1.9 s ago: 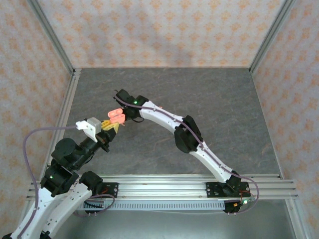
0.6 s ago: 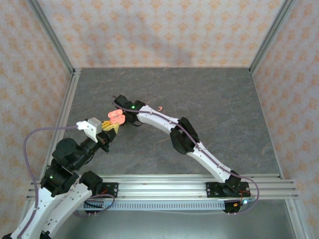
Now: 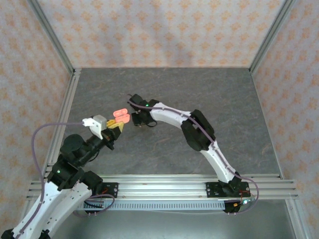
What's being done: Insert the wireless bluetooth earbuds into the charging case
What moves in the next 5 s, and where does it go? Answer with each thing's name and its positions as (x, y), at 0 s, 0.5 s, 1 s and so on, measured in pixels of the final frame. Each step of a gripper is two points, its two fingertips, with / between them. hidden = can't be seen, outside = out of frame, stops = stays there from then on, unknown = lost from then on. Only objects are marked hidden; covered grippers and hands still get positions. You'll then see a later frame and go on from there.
pink charging case: (122, 116) (142, 113) (154, 108) (155, 104) (156, 101) (156, 97) stops
robot's left gripper: (119, 121)/(121, 122) (139, 117)/(140, 118) (151, 113)/(153, 114) (155, 105)/(157, 106) (156, 103)/(158, 104) (155, 101)/(157, 102) (154, 100)/(156, 101) stops
robot's right gripper: (137, 122)/(141, 121) (167, 117)/(171, 117) (172, 101)/(176, 101) (174, 92)/(177, 93) (172, 86)/(174, 86) (162, 88)/(165, 89) (160, 89)/(162, 89) (160, 88)/(163, 89) (159, 87)/(162, 88) (157, 88)/(159, 88) (155, 89)/(157, 89)

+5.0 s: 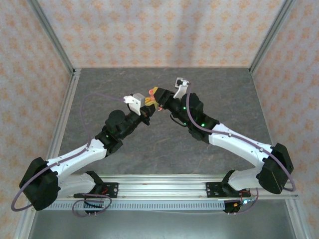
pink charging case: (155, 95) (155, 95) (156, 96) (157, 96) (152, 97) (147, 117) (137, 125) (139, 131) (152, 127) (157, 124) (157, 123)
pink earbud: (153, 95) (152, 95) (153, 97) hidden (149, 98) (145, 117) (135, 126) (137, 131) (150, 126) (155, 124) (155, 123)
robot's left gripper: (154, 99)/(155, 100) (153, 98)/(155, 99) (153, 99)/(155, 100) (153, 100)/(155, 101) (149, 99)/(151, 100) (144, 120)/(146, 121) (134, 130)/(136, 131) (136, 135)/(138, 135) (152, 128)/(153, 129) stops
robot's right gripper: (155, 89)/(158, 89) (155, 89)/(157, 90) (156, 92)/(159, 93) (156, 94)/(160, 95) (160, 89)/(167, 90) (167, 93)/(175, 94) (161, 101)/(168, 102) (159, 104)/(165, 105) (160, 109)/(166, 109) (160, 109)/(165, 109) (167, 114)/(169, 115)

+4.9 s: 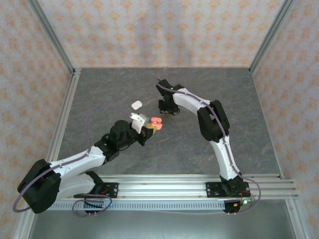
pink charging case: (157, 123) (157, 123) (161, 123) (164, 122) (163, 122) (162, 123) (162, 124) (162, 124) (163, 122) (165, 120) (169, 118)
pink earbud: (155, 123) (155, 123) (159, 122) (162, 121) (161, 121) (160, 122) (160, 123) (160, 123) (161, 121) (163, 119) (166, 117)
pink earbud: hidden hidden hidden (184, 136) (184, 136) (184, 135) (184, 135) (184, 134) (183, 128) hidden hidden
robot's left gripper: (153, 126)/(154, 127) (154, 126)/(155, 127) (160, 126)/(161, 127) (161, 125)/(162, 126) (159, 126)/(160, 127) (159, 126)/(160, 127) (159, 127)/(160, 128) (159, 127)/(160, 128) (159, 125)/(160, 127) (161, 123)/(162, 124) (165, 120)/(166, 121)
robot's right gripper: (164, 112)/(167, 113) (178, 128)/(181, 128) (183, 133)/(190, 134) (183, 133)/(190, 135) (182, 132)/(188, 134) (182, 132)/(187, 133) (182, 132)/(187, 133) (183, 132)/(187, 133) (183, 125)/(187, 125) (186, 109)/(189, 110) (187, 103)/(190, 103)

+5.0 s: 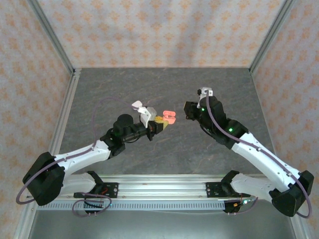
pink charging case: (169, 118) (173, 114) (175, 111) (176, 110) (176, 110) (177, 111) (177, 110) (176, 110) (174, 111) stops
pink earbud: (166, 117) (170, 113) (172, 110) (174, 109) (174, 109) (174, 110) (174, 109) (173, 109) (172, 110) stops
robot's left gripper: (165, 120)/(166, 121) (169, 116)/(170, 117) (172, 113)/(173, 114) (172, 112)/(173, 114) (172, 113)/(173, 114) (173, 113)/(174, 114) (173, 112)/(174, 114) (172, 113)/(173, 114) (171, 114)/(172, 116) stops
robot's right gripper: (187, 103)/(190, 103) (184, 102)/(186, 102) (182, 102)/(185, 102) (180, 104)/(182, 103) (179, 105)/(181, 104) (180, 107)/(182, 106) (179, 108)/(181, 107) (178, 107)/(180, 106) (174, 106)/(177, 105) (172, 105)/(175, 105) (169, 105)/(173, 105)

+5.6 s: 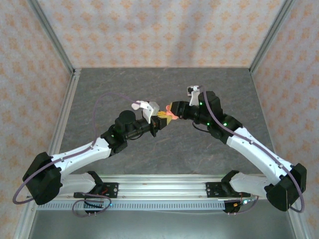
pink charging case: (172, 112) (173, 112) (173, 111) (173, 111) (173, 110) (174, 109) (175, 108) (176, 108) (177, 108) (176, 108) (173, 108)
pink earbud: (169, 111) (170, 111) (170, 110) (170, 110) (170, 109) (171, 108) (172, 108) (174, 108) (175, 107) hidden hidden
robot's left gripper: (169, 114)/(170, 116) (169, 115)/(170, 116) (169, 114)/(170, 116) (169, 113)/(171, 115) (169, 112)/(171, 114) (170, 111)/(171, 113) (172, 110)/(173, 111) (173, 111)/(174, 112) (173, 111)/(174, 112) (173, 109)/(174, 111) (169, 109)/(170, 110)
robot's right gripper: (171, 105)/(174, 106) (172, 107)/(176, 108) (174, 107)/(177, 108) (176, 106)/(179, 107) (178, 106)/(180, 107) (181, 104)/(185, 106) (188, 97)/(194, 100) (180, 97)/(181, 100) (179, 94)/(178, 97) (181, 96)/(181, 98) (184, 103)/(186, 105)

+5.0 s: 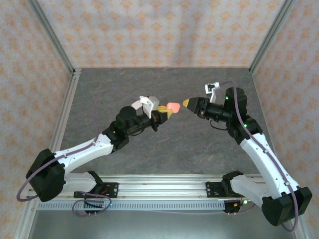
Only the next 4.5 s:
pink charging case: (173, 108) (171, 113) (170, 119) (173, 125) (176, 132) stops
robot's left gripper: (169, 109)/(170, 110) (160, 110)/(162, 111) (154, 120)/(155, 121) (171, 125)/(172, 125) (171, 130)/(176, 131) (157, 109)/(170, 117) (117, 88)/(137, 94) (97, 104)/(116, 103) stops
robot's right gripper: (184, 103)/(186, 105) (186, 107)/(192, 110) (200, 119)/(210, 128) (204, 122)/(216, 132) (217, 114)/(233, 123) (229, 105)/(247, 113) (219, 110)/(237, 113) (219, 112)/(237, 117) (221, 111)/(238, 117) (221, 108)/(238, 114)

